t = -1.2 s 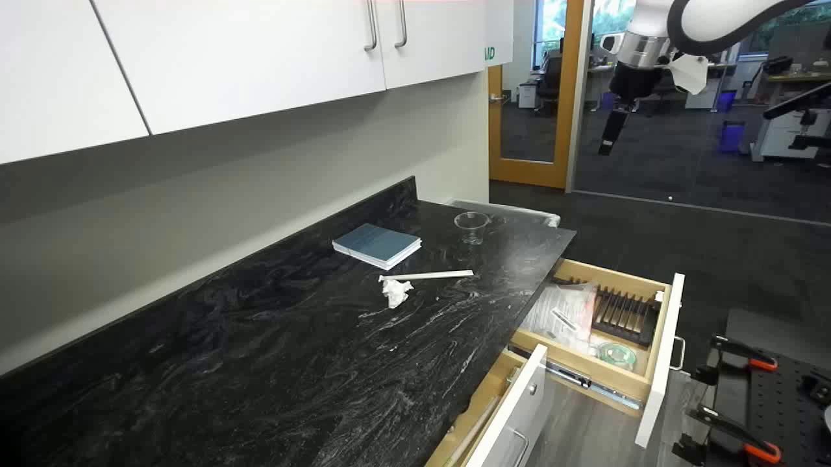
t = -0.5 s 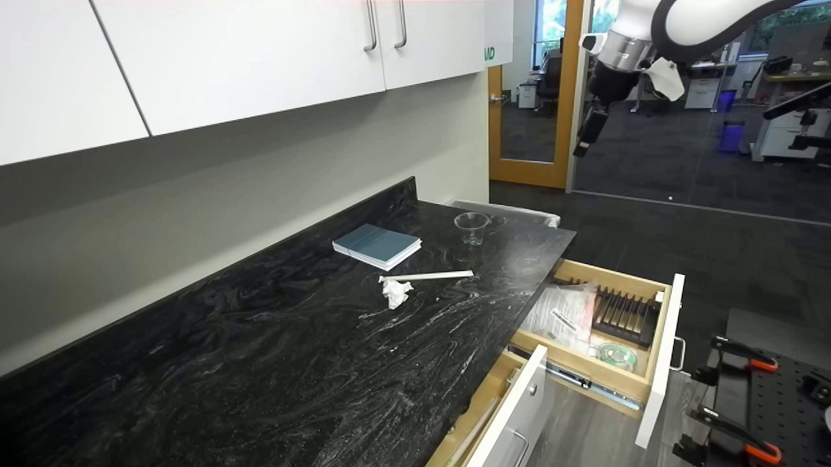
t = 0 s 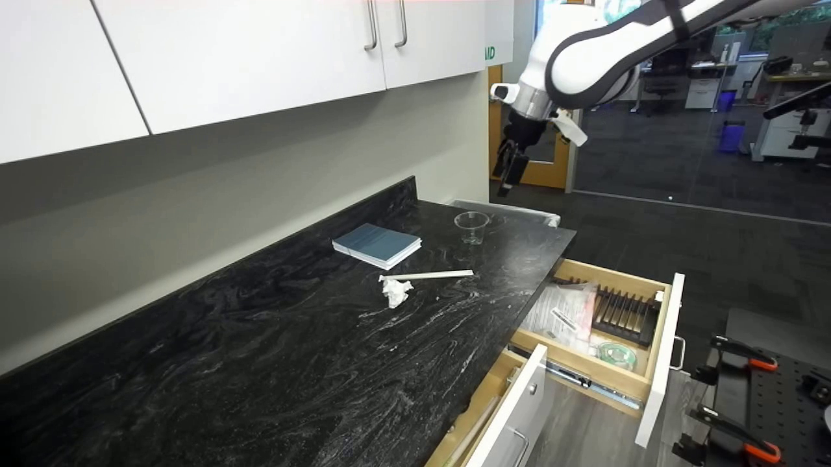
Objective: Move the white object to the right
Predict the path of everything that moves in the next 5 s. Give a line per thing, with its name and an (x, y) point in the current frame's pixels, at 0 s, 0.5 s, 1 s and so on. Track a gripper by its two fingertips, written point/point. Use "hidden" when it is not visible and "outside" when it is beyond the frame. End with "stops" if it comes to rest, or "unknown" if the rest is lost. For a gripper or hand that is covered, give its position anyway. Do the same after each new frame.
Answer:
long white flat strip: (427, 275) (427, 275) (427, 275) (427, 275) (427, 275) (427, 275) (427, 274) (427, 267) (447, 257) (473, 254) (495, 243)
gripper: (495, 177)/(500, 195) (475, 196)/(479, 214) (467, 209)/(469, 228) (450, 236)/(448, 256) (438, 250)/(436, 271) (431, 260)/(428, 280) (425, 269)/(424, 278) (422, 272)/(422, 272) (433, 256)/(433, 256) (478, 254)/(478, 254) (483, 253)/(484, 253)

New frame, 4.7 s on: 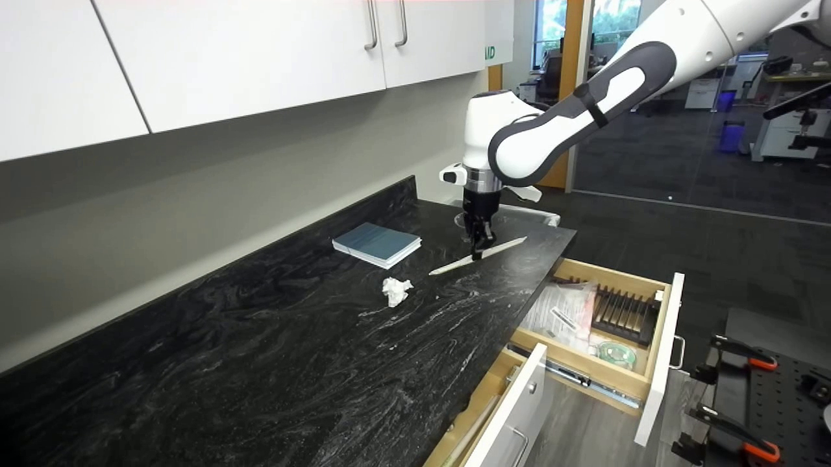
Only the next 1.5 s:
long white flat strip: (479, 254) (508, 232) stops
gripper: (476, 259)/(476, 259) (505, 236)/(505, 237) (519, 219)/(520, 220) (508, 242)/(509, 243)

